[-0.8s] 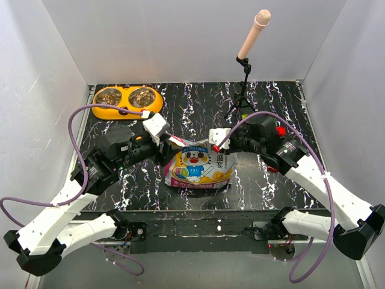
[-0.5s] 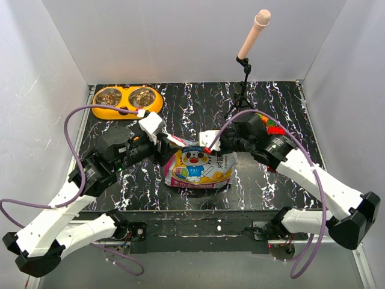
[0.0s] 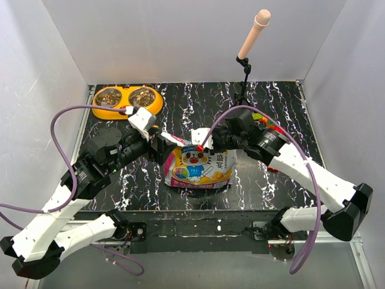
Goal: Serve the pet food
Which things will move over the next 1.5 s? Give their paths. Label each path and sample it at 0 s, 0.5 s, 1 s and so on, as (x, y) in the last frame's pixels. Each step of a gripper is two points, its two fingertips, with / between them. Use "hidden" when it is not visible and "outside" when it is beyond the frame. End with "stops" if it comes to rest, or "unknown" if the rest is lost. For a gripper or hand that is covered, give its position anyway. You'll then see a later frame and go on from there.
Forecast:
robot's left gripper: (160, 130)/(177, 143) (162, 130)/(179, 144) (162, 130)/(179, 144) (157, 109)/(180, 123)
robot's right gripper: (202, 143)/(201, 138) (225, 136)/(226, 127) (224, 133)/(224, 133) (227, 141)/(235, 118)

